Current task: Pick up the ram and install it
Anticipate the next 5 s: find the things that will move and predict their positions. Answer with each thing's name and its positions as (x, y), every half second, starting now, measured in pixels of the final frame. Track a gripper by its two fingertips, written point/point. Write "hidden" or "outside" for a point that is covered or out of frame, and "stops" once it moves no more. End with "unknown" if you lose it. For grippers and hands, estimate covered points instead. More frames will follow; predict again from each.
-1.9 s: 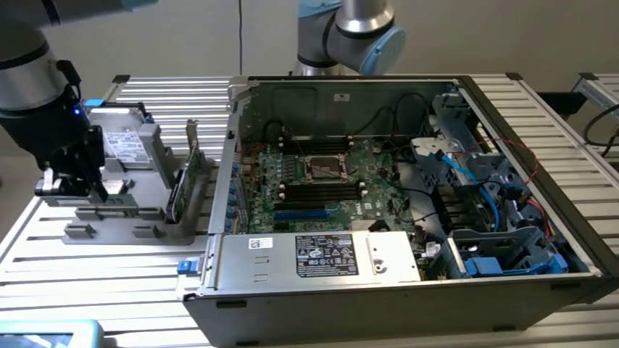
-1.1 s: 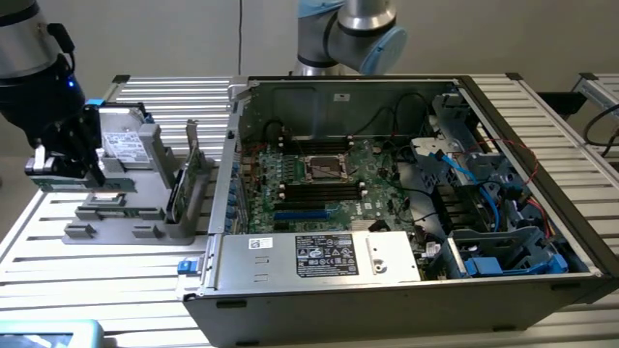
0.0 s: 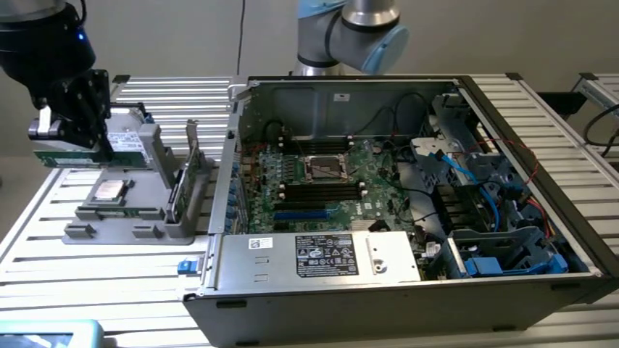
green RAM stick: (92, 159) (102, 148) (117, 141) (133, 136) (153, 135) (172, 133) (191, 132) (208, 131) (225, 130) (242, 129) (258, 128)
gripper: (106, 159)/(105, 161) (117, 146)/(116, 148) (131, 138)/(130, 140) (150, 136)/(149, 138) (169, 135)/(168, 137) (187, 132)/(187, 134) (206, 131)/(206, 132) (226, 130)/(225, 132) (245, 129)/(245, 131) (263, 128)/(262, 130) (271, 127)/(271, 129)

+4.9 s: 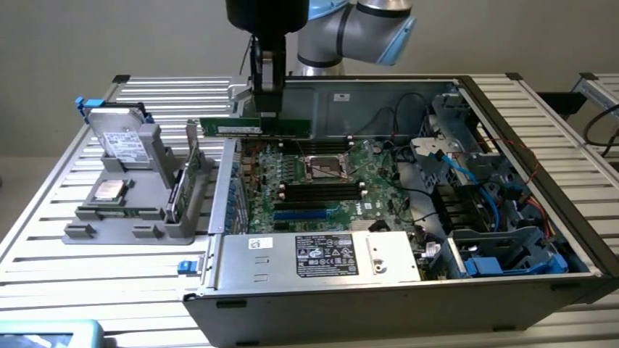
green RAM stick: (255, 128) (269, 127) (283, 127) (297, 126) (310, 125) (322, 123) (324, 120) (326, 118) stops
gripper: (270, 127)/(270, 129) (280, 127)/(280, 128) (296, 126)/(296, 128) (313, 126)/(313, 128) (329, 125)/(329, 127) (335, 122)/(335, 124) (336, 119)/(336, 120) (338, 115)/(339, 117) stops

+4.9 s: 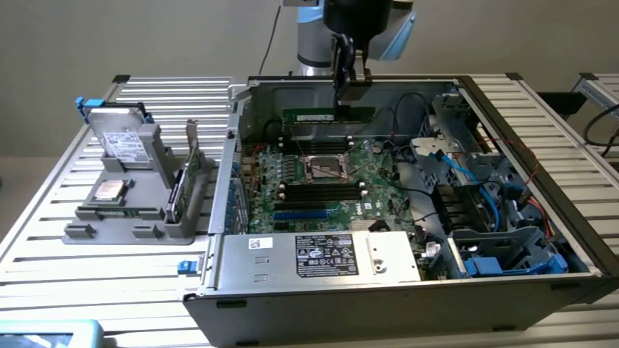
green RAM stick: (329, 116) (328, 118) (328, 121) (327, 123) (327, 126) (327, 130) (327, 134) (327, 137) (326, 140) stops
gripper: (340, 114)/(340, 115) (340, 115)/(340, 116) (339, 118)/(340, 119) (339, 121)/(339, 122) (338, 125)/(338, 126) (337, 129)/(338, 130) (337, 133)/(338, 134) (337, 135)/(338, 137) (337, 139)/(337, 141) stops

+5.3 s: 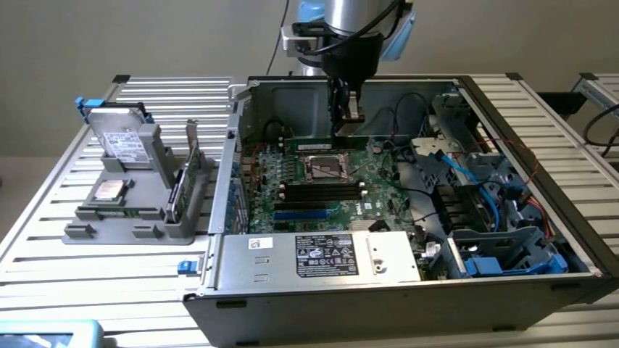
green RAM stick: (326, 145) (327, 147) (327, 149) (327, 152) (327, 156) (326, 160) (326, 165) (326, 167) (326, 171) stops
gripper: (337, 144)/(337, 146) (337, 146)/(337, 147) (337, 148)/(338, 149) (337, 151)/(338, 153) (337, 155)/(337, 157) (336, 159)/(336, 161) (336, 164)/(336, 165) (335, 167)/(335, 168) (335, 170)/(336, 171) stops

